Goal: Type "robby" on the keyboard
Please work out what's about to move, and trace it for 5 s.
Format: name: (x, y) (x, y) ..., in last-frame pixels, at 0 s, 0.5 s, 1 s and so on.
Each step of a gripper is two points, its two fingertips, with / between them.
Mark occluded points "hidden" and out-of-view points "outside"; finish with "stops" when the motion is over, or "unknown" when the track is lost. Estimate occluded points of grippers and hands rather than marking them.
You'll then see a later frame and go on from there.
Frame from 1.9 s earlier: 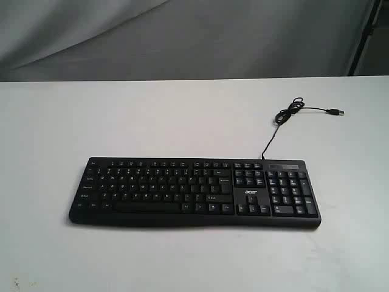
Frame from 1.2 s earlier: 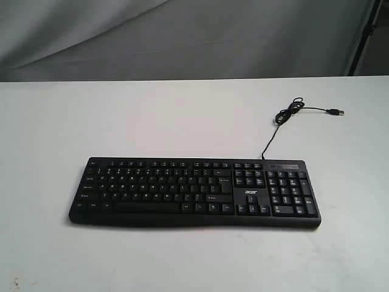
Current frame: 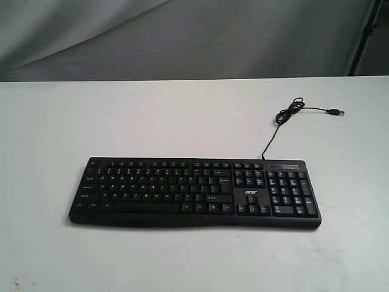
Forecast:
robot's right gripper: outside outside outside outside outside (209, 44)/(209, 44) (129, 134)/(129, 134) (120, 155)/(120, 155) (127, 170)/(127, 170) (127, 170)/(127, 170) (127, 164)/(127, 164)

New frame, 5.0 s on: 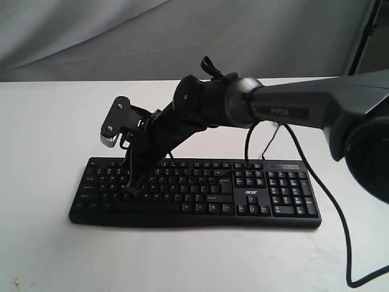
robot's right gripper: (127, 164)/(127, 164) (129, 174)/(129, 174) (129, 174)/(129, 174) (128, 176)/(128, 176) (128, 175)/(128, 175) (152, 170)/(152, 170) (173, 171)/(173, 171) (175, 172)/(175, 172) (176, 174)/(176, 174) (178, 177)/(178, 177) (179, 179)/(179, 179)

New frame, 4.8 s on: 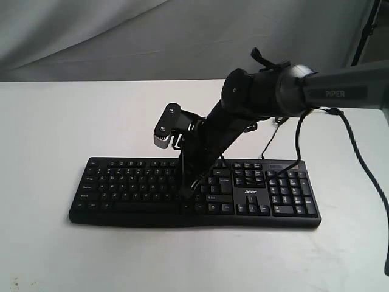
robot's right gripper: (178, 177)/(178, 177) (177, 173)/(177, 173) (141, 187)/(141, 187) (138, 193)/(138, 193) (139, 193)/(139, 193) (139, 193)/(139, 193) (139, 194)/(139, 194) (139, 194)/(139, 194) (139, 194)/(139, 194) (137, 186)/(137, 186) (142, 172)/(142, 172)

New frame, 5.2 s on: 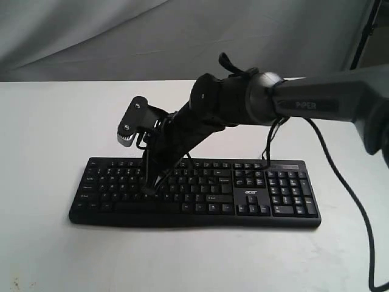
robot's right gripper: (143, 168)/(143, 168) (144, 171)/(144, 171) (147, 176)/(147, 176) (147, 146)/(147, 146) (186, 57)/(186, 57) outside outside outside outside outside outside

